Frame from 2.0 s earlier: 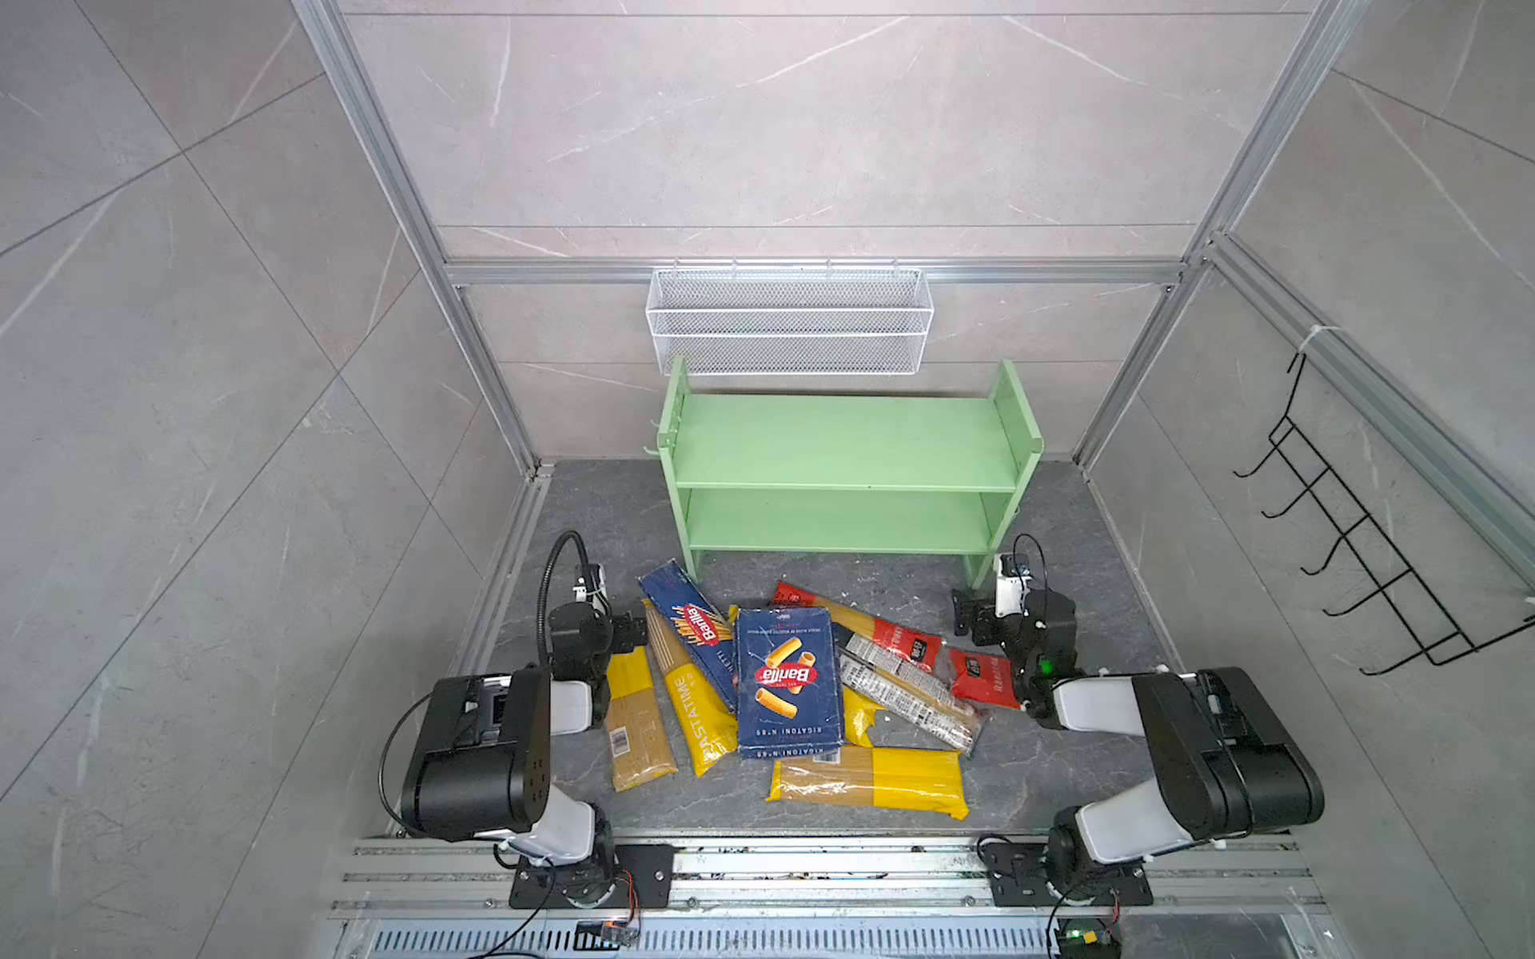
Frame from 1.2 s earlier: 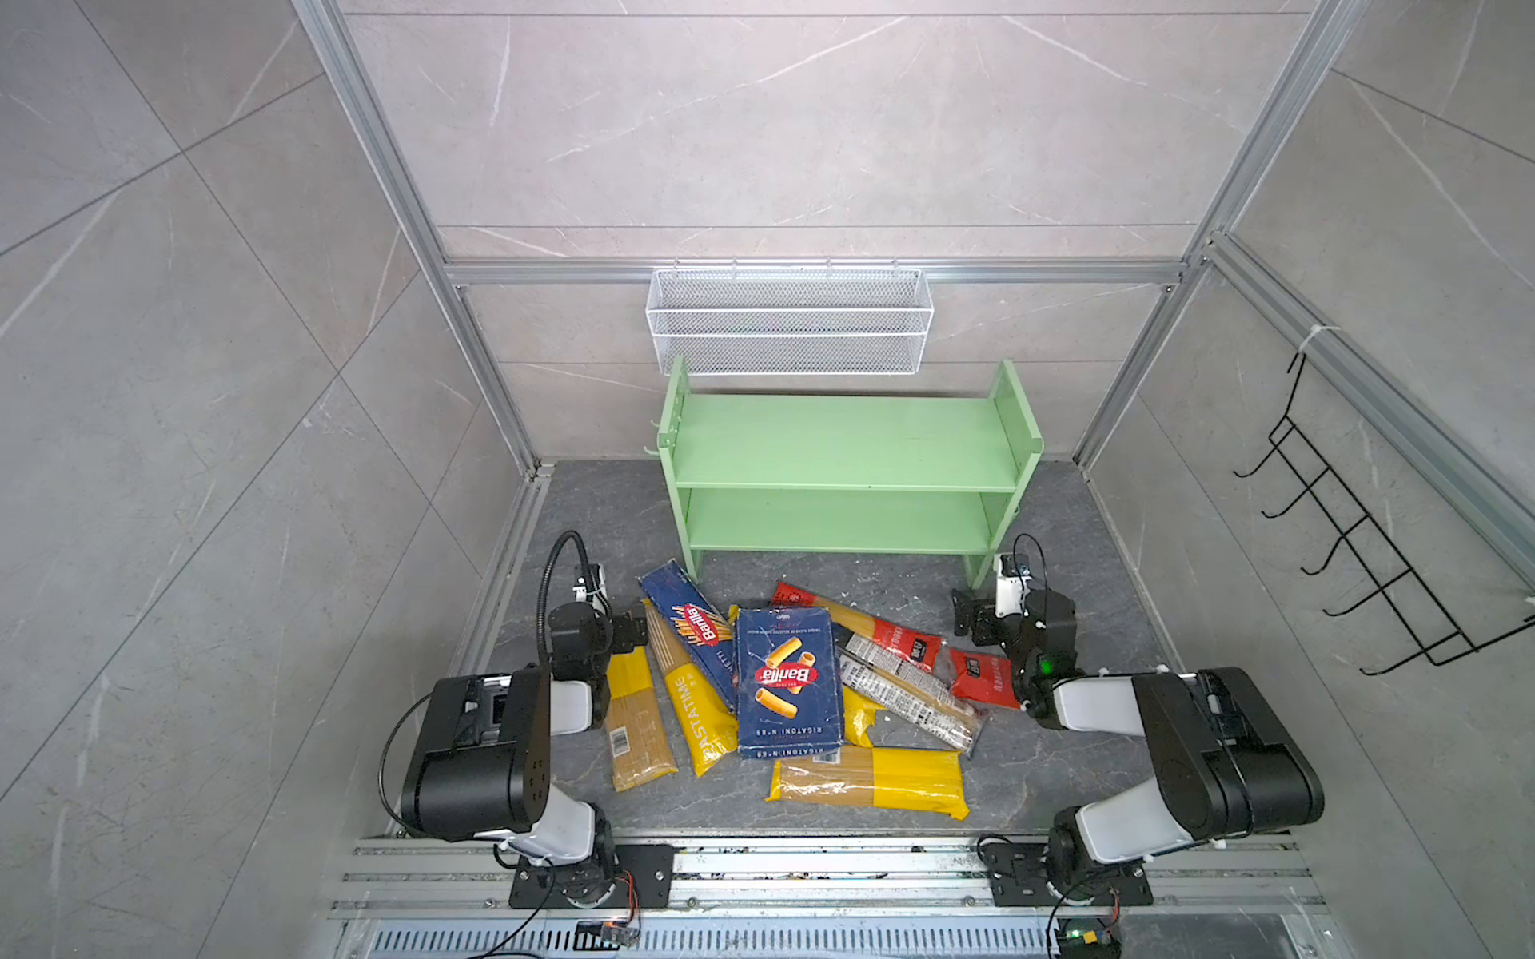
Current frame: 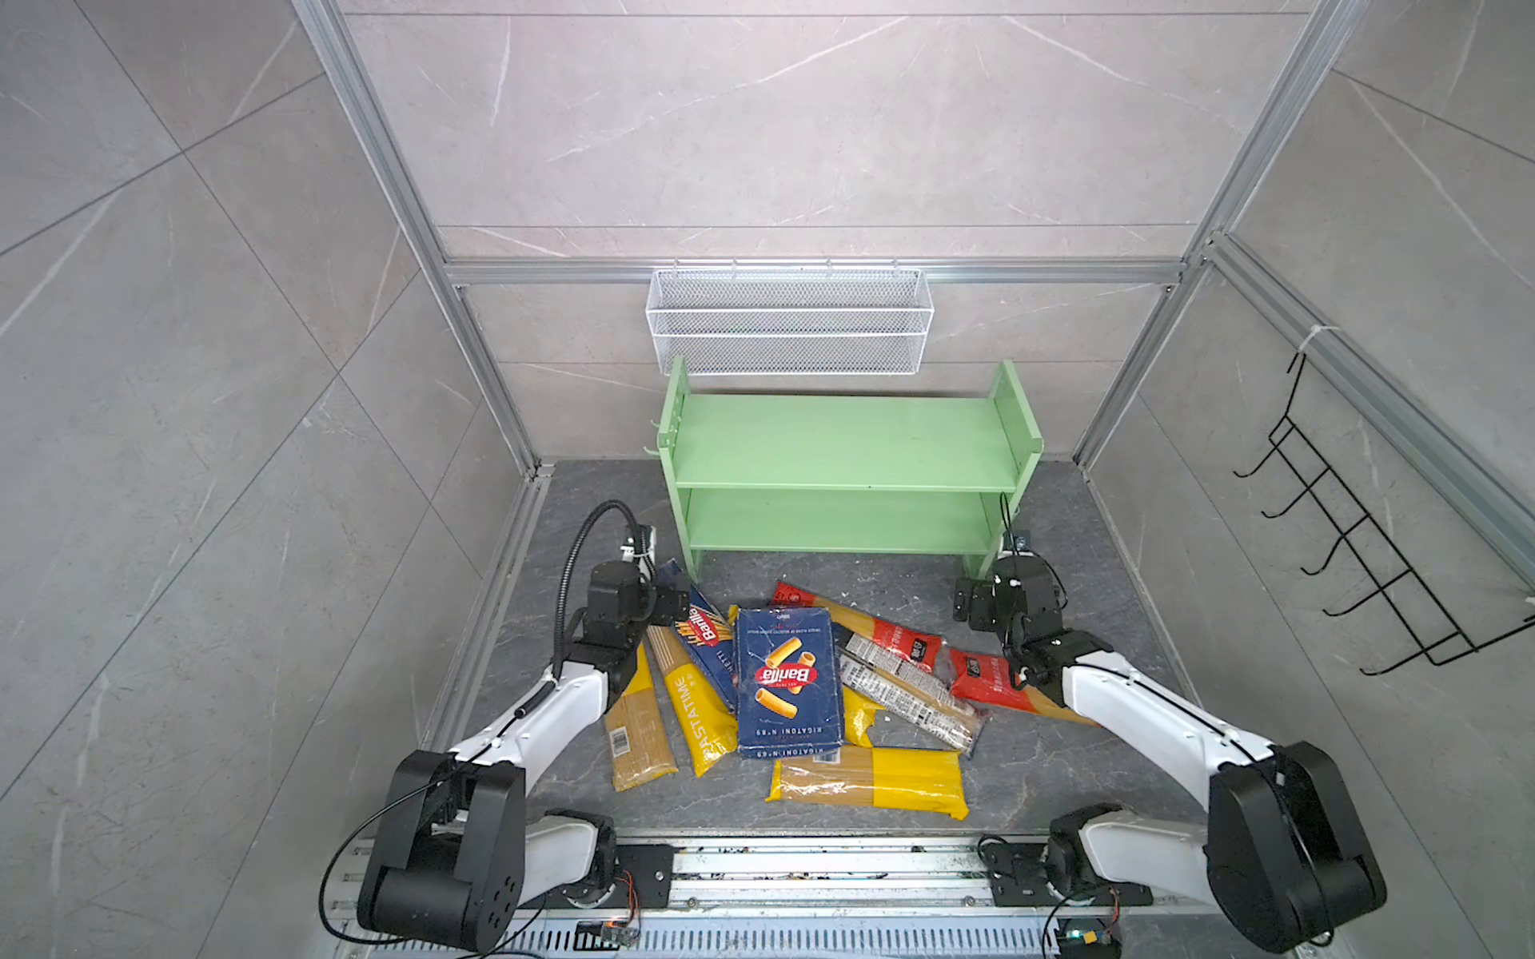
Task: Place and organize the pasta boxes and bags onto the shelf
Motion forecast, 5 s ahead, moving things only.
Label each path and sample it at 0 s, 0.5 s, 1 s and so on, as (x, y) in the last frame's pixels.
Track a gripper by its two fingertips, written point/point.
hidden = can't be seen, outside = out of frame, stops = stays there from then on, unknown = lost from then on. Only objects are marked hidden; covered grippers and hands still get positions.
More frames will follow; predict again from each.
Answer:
robot's left gripper: (627, 568)/(686, 574) (660, 596)/(722, 602) (701, 669)/(763, 679) (697, 690)/(744, 690) (702, 702)/(722, 701) (701, 712)/(721, 709) (707, 715)/(724, 713) (691, 714)/(726, 711) (667, 699)/(733, 697) (689, 680)/(752, 677) (682, 679)/(747, 677)
robot's right gripper: (964, 583)/(1026, 587) (927, 606)/(983, 613) (839, 703)/(885, 699) (796, 729)/(838, 720) (778, 730)/(816, 720) (774, 731)/(808, 720) (772, 724)/(799, 719) (784, 721)/(802, 719) (791, 724)/(809, 722) (800, 723)/(820, 722) (821, 726)/(841, 725)

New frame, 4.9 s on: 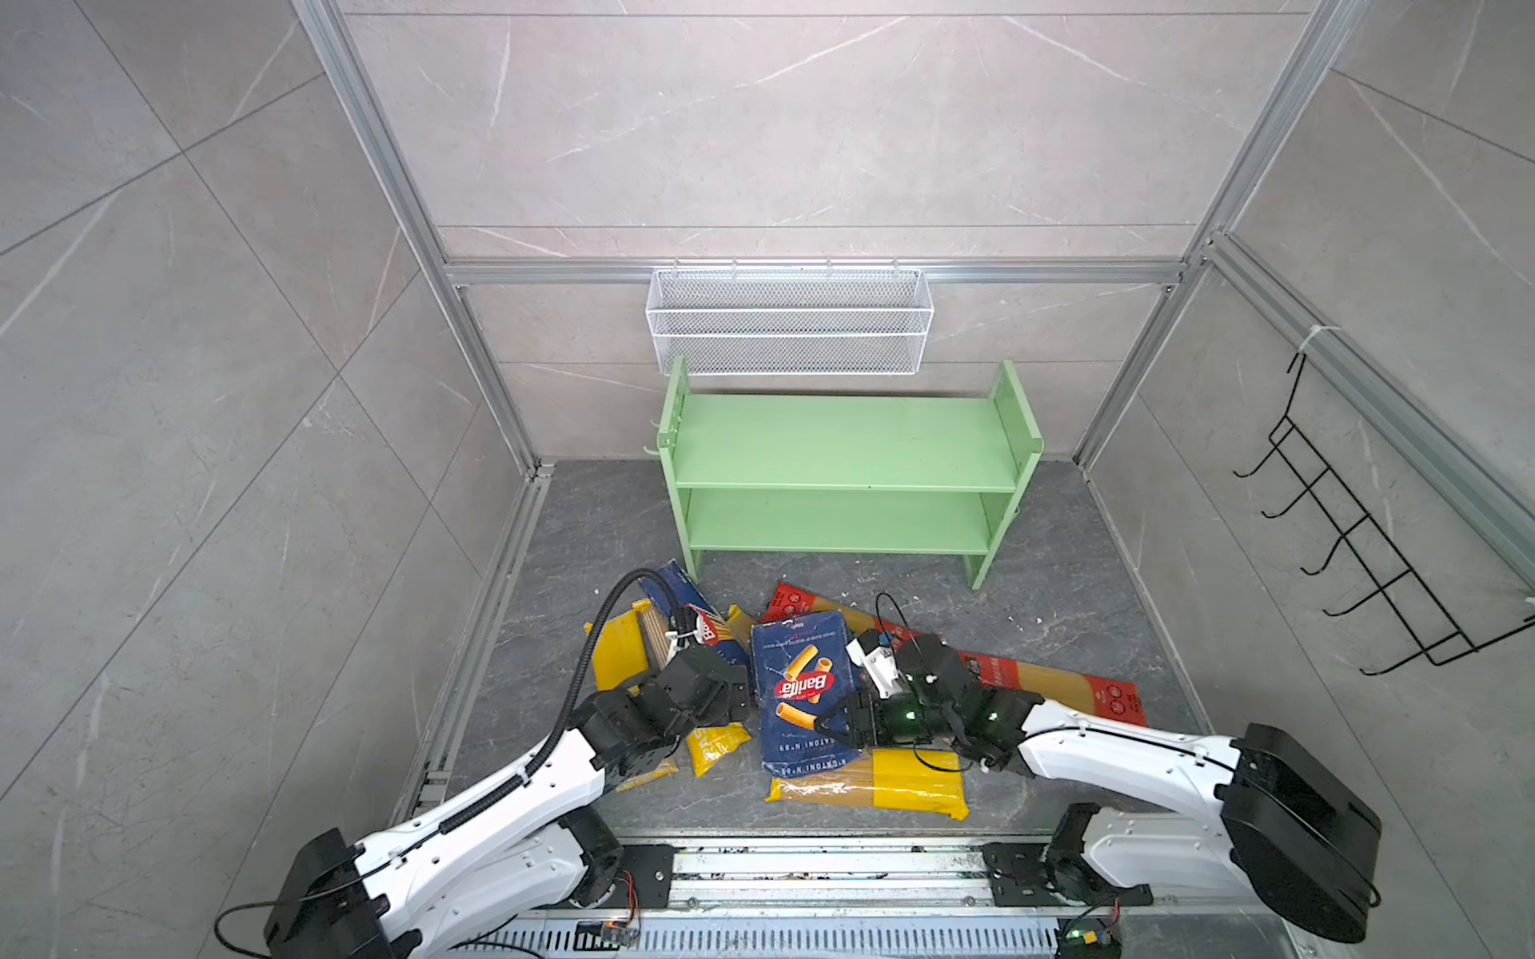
wide blue Barilla pasta box: (806, 693) (836, 676) (838, 632) (783, 543) (750, 452) (734, 426) stops
robot's left gripper: (679, 681)/(744, 678) (668, 681)/(734, 679) (664, 679)/(731, 677) (657, 670)/(723, 663) (652, 668)/(718, 660) stops
robot's right gripper: (815, 725)/(836, 725) (853, 728)/(874, 726) (865, 681)/(887, 675) (796, 583)/(824, 578) (753, 489)/(783, 490) (736, 446)/(763, 453) (735, 432)/(771, 448) (746, 422)/(788, 440) (779, 419)/(829, 429) (766, 420)/(811, 429) (748, 424)/(788, 435)

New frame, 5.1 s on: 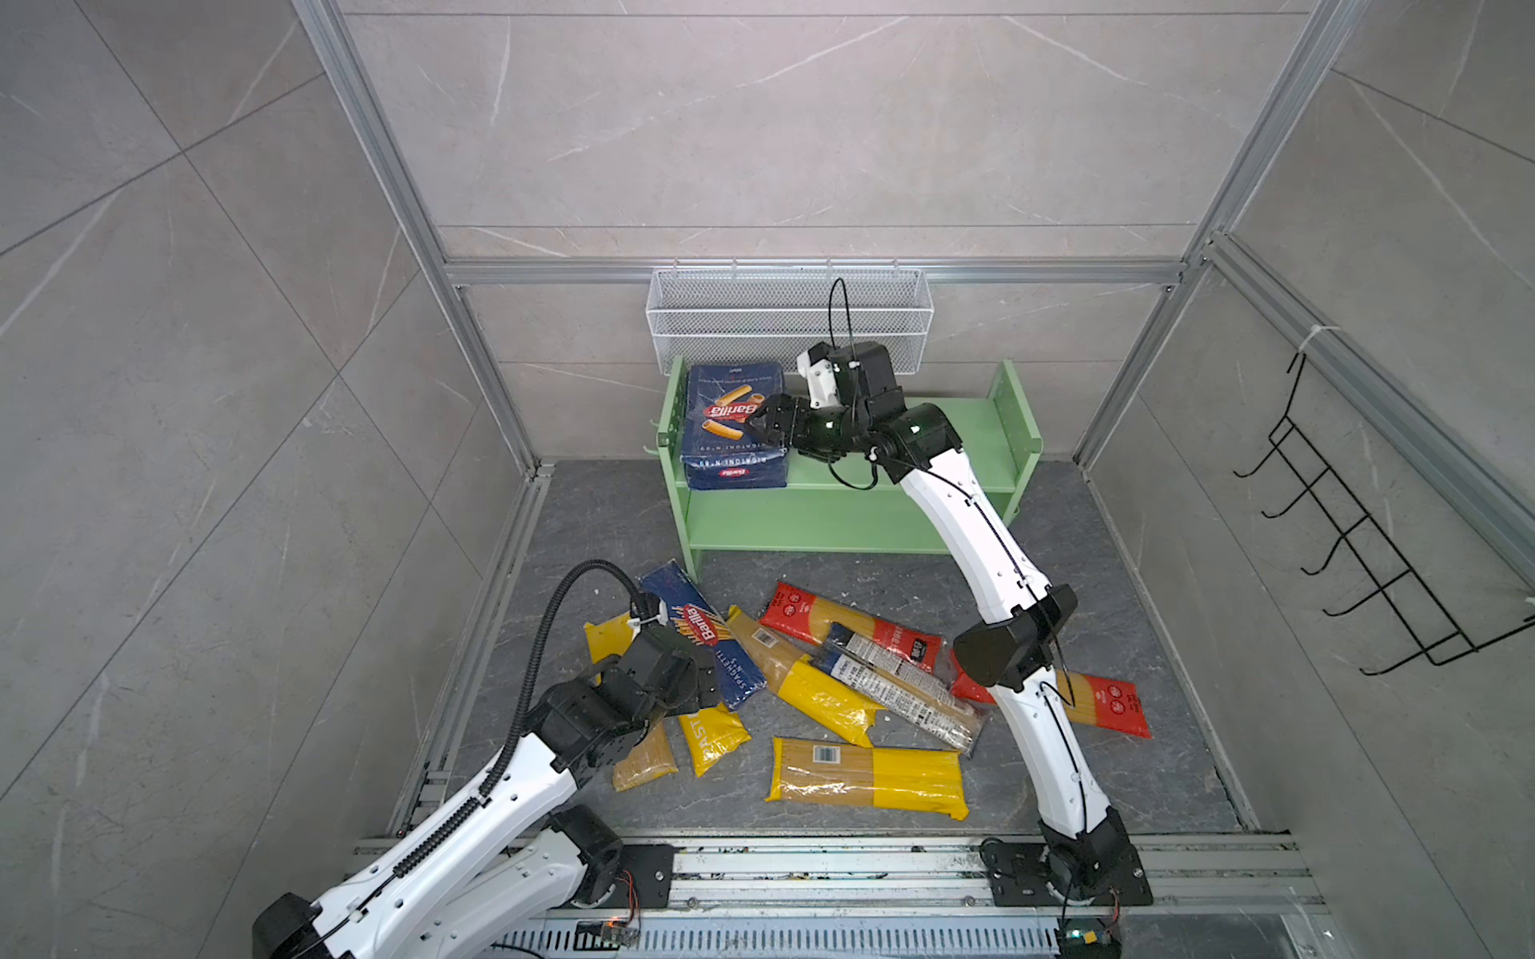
narrow blue Barilla spaghetti box: (703, 633) (703, 633) (703, 633) (703, 633) (703, 633) (703, 633) (703, 633) (698, 633) (696, 633) (708, 642) (733, 660)
robot's left gripper: (643, 674)/(711, 665) (640, 676)/(707, 664) (637, 681)/(704, 667) (620, 679)/(689, 664) (613, 708)/(681, 688) (624, 733)/(688, 709) (624, 737)/(685, 708) (618, 742)/(677, 712) stops
robot's right gripper: (745, 423)/(784, 434) (739, 422)/(781, 435) (755, 448)/(806, 448) (792, 605)/(842, 587) (763, 688)/(809, 666) (718, 688)/(762, 669) (710, 690)/(754, 675) (696, 690)/(738, 676) (699, 683)/(725, 675) (714, 691)/(731, 686) (740, 710)/(757, 704)

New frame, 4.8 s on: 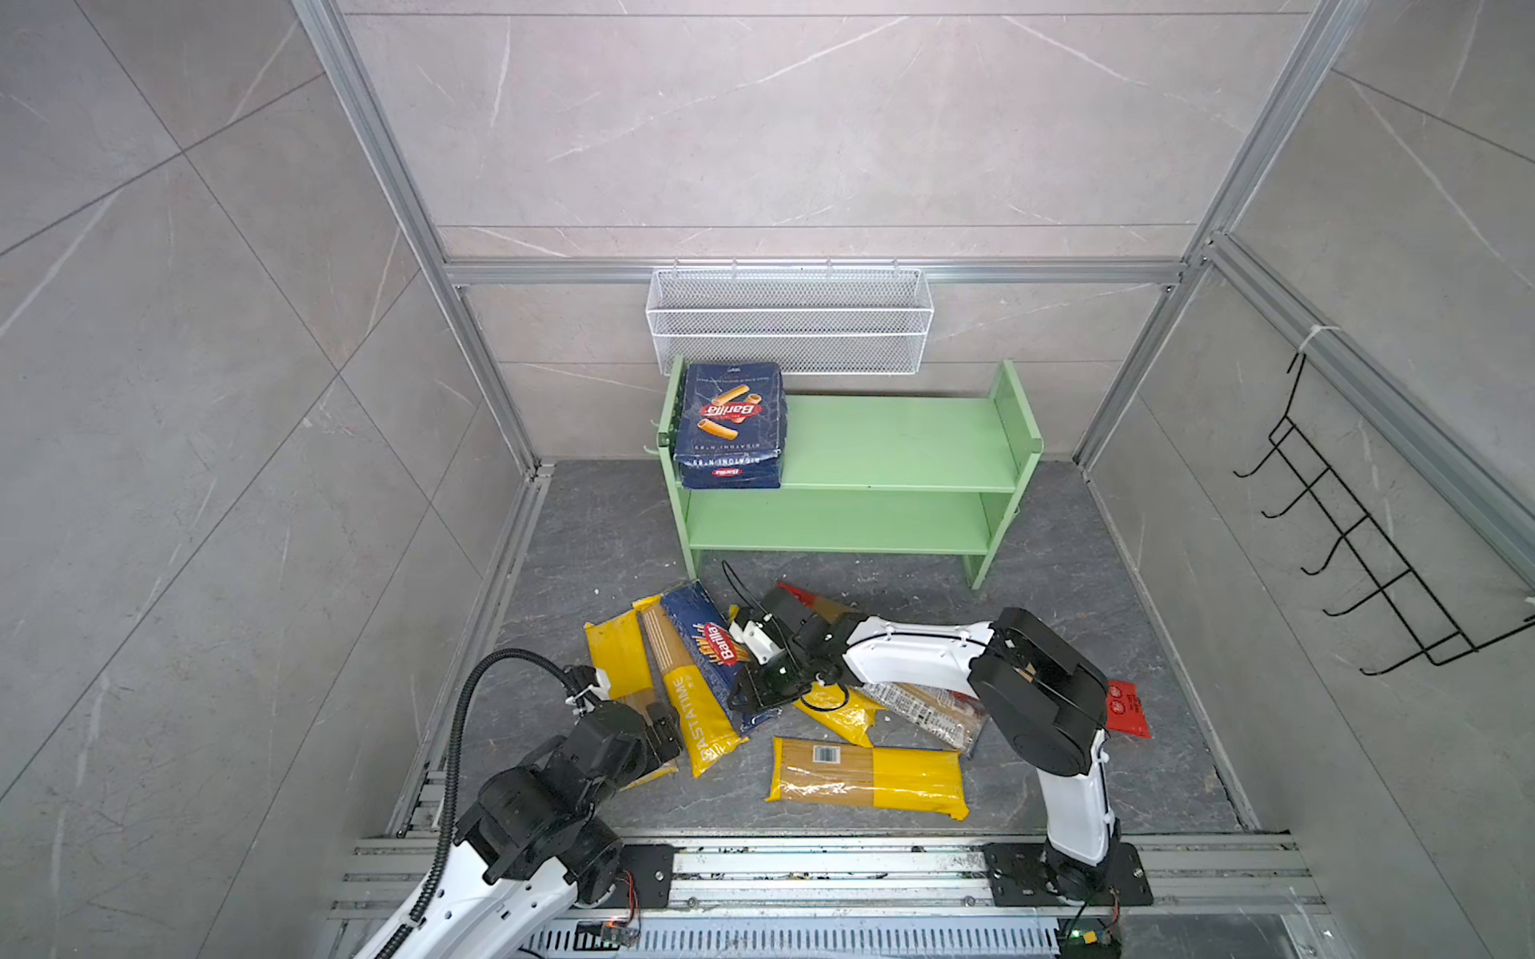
narrow blue Barilla spaghetti box: (722, 655) (750, 668) (779, 670) (814, 674) (866, 663) (893, 617) (873, 531) (842, 454) (828, 431) (822, 439) (819, 445)
robot's left gripper: (616, 746)/(675, 714) (620, 743)/(681, 713) (630, 730)/(691, 702) (640, 715)/(702, 688) (648, 703)/(710, 678) (674, 685)/(736, 663) (683, 677)/(744, 660) (710, 639)/(774, 636) (719, 637)/(783, 644) (700, 609)/(767, 620) (694, 613)/(761, 623)
robot's right gripper: (730, 704)/(747, 699) (758, 717)/(775, 711) (790, 725)/(808, 719) (825, 732)/(843, 726) (882, 735)/(899, 727) (914, 693)/(932, 684) (869, 601)/(890, 594) (845, 505)/(866, 504) (824, 484)/(844, 485) (811, 474)/(842, 477) (804, 470)/(837, 473)

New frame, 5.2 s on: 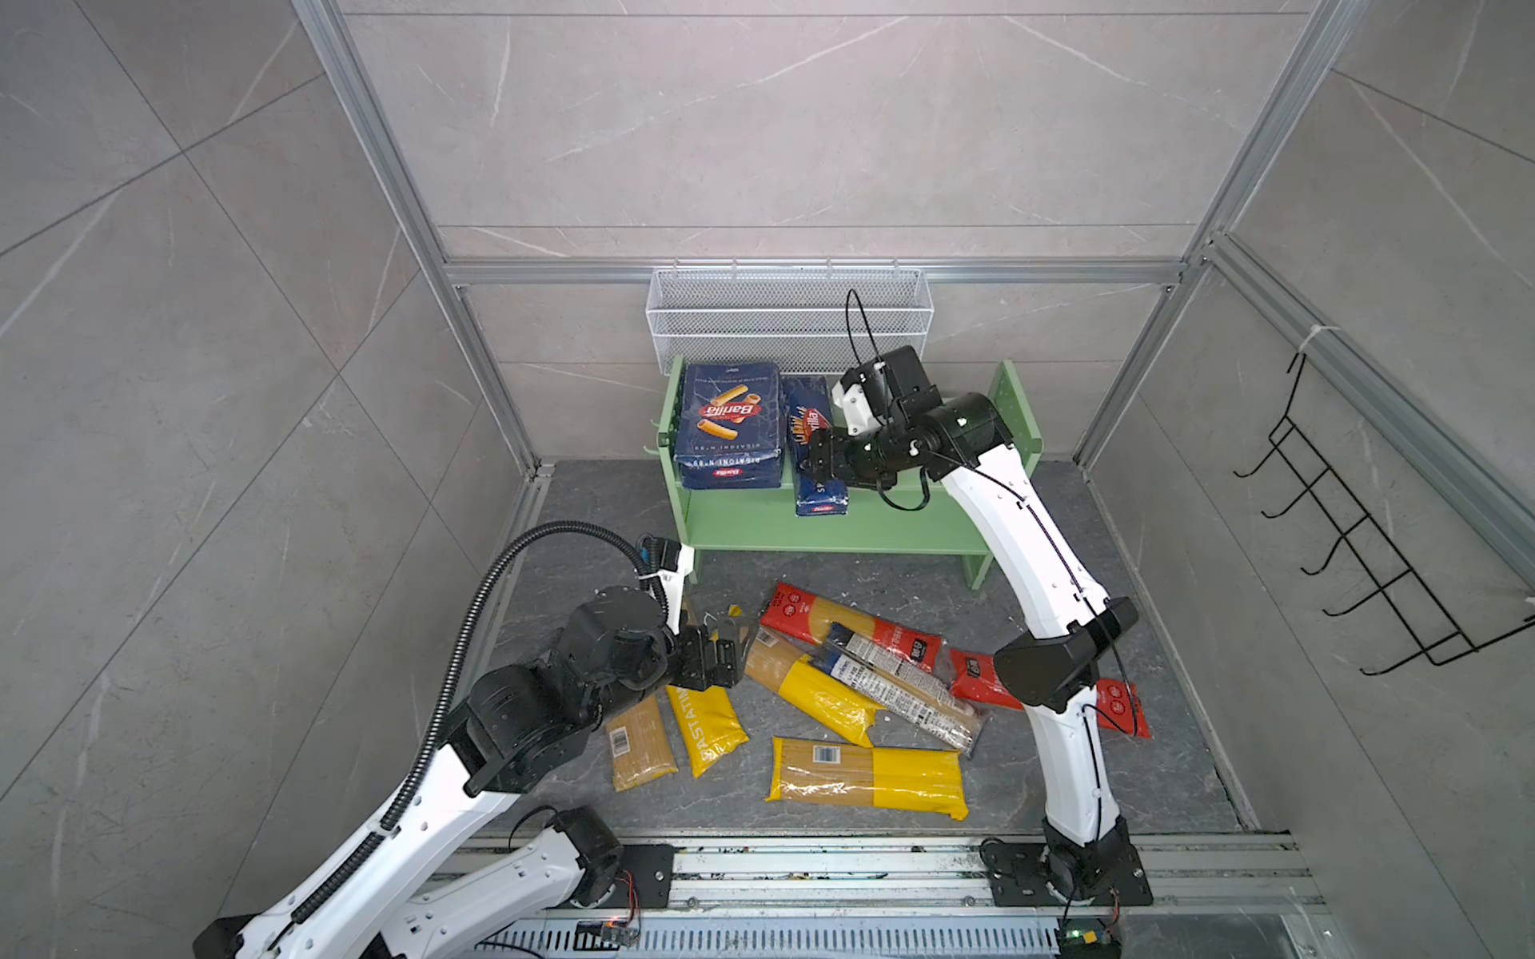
robot's left gripper: (689, 616)/(756, 626) (685, 634)/(752, 640) (697, 659)/(763, 659) (707, 692)/(772, 689) (648, 715)/(714, 697) (583, 730)/(650, 701) (555, 739)/(622, 707) (553, 739)/(618, 708) (554, 738)/(620, 708) (579, 720)/(648, 691) (602, 718)/(670, 691)
robot's right gripper: (798, 468)/(839, 472) (836, 475)/(886, 476) (886, 616)/(935, 612) (862, 708)/(908, 693) (770, 737)/(818, 710) (697, 736)/(748, 704) (678, 735)/(728, 703) (685, 739)/(732, 712) (692, 730)/(708, 723) (693, 735)/(707, 730) (726, 752)/(738, 748)

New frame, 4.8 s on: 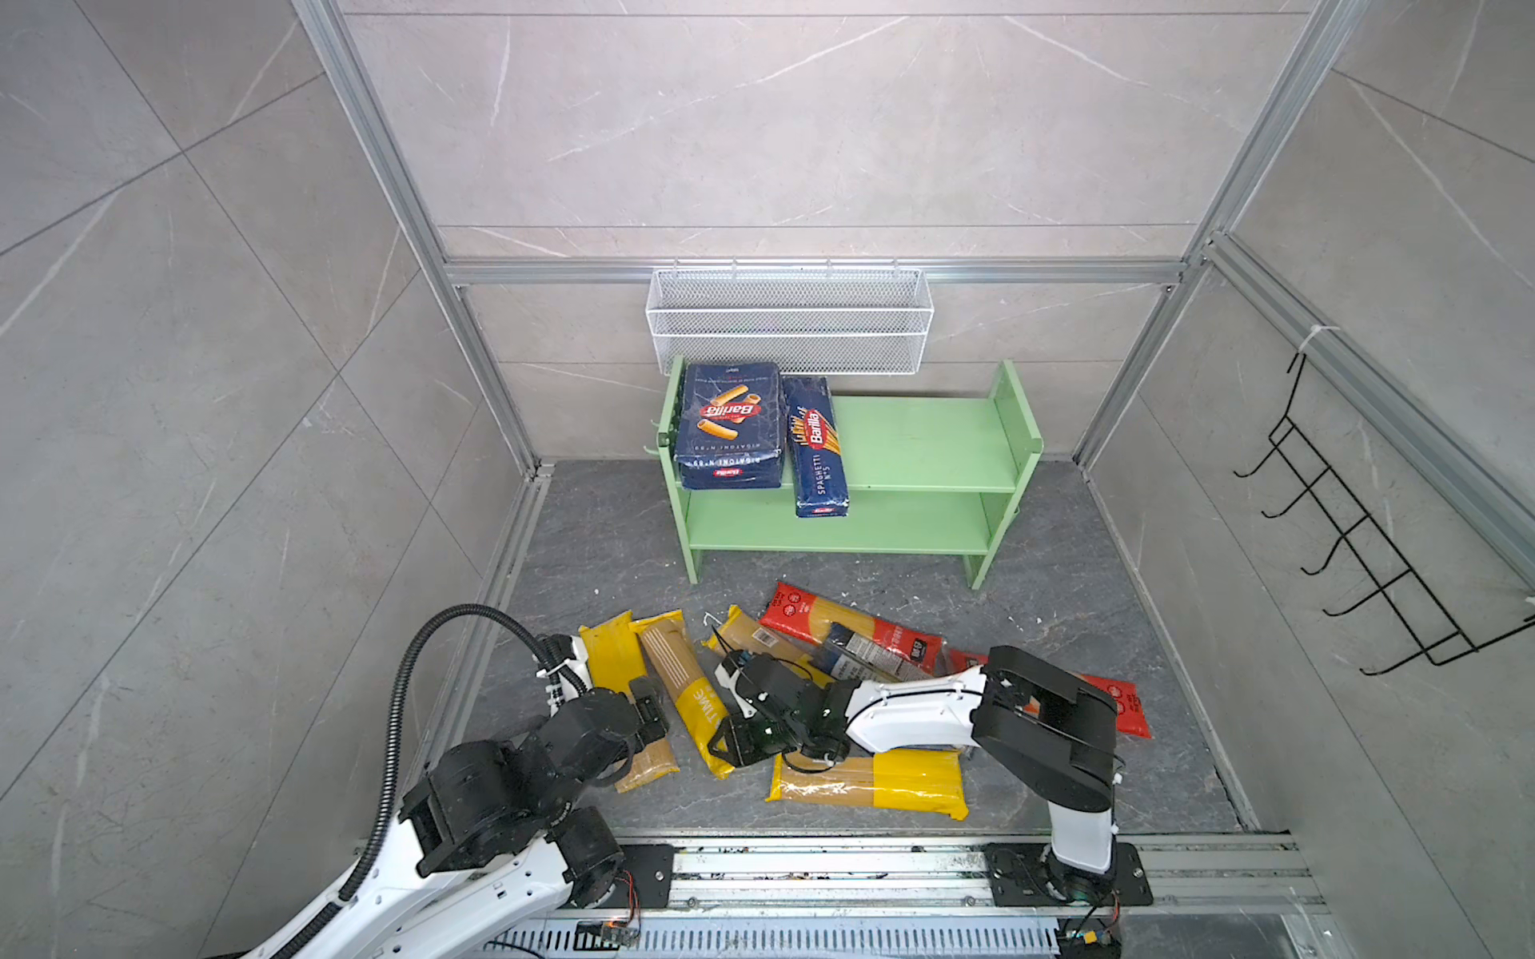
yellow spaghetti bag: (688, 693) (726, 705) (759, 713) (775, 712) (787, 705) (811, 678) (864, 672) (918, 665) (925, 626) (920, 578) (903, 508)
robot's left gripper: (592, 715)/(660, 687) (622, 713)/(688, 688) (655, 696)/(722, 678) (662, 693)/(728, 675) (672, 691)/(737, 674) (690, 707)/(751, 690) (694, 685)/(757, 668) (704, 669)/(769, 654) (715, 653)/(780, 640) (721, 638)/(787, 627) (714, 626)/(777, 612)
robot's right gripper: (711, 750)/(724, 745) (748, 754)/(760, 749) (793, 766)/(805, 761) (809, 762)/(819, 758) (818, 743)/(827, 742) (841, 723)/(850, 722) (891, 725)/(901, 724) (951, 724)/(960, 721) (1002, 712)/(1011, 708) (976, 662)/(988, 657) (919, 563)/(934, 559)

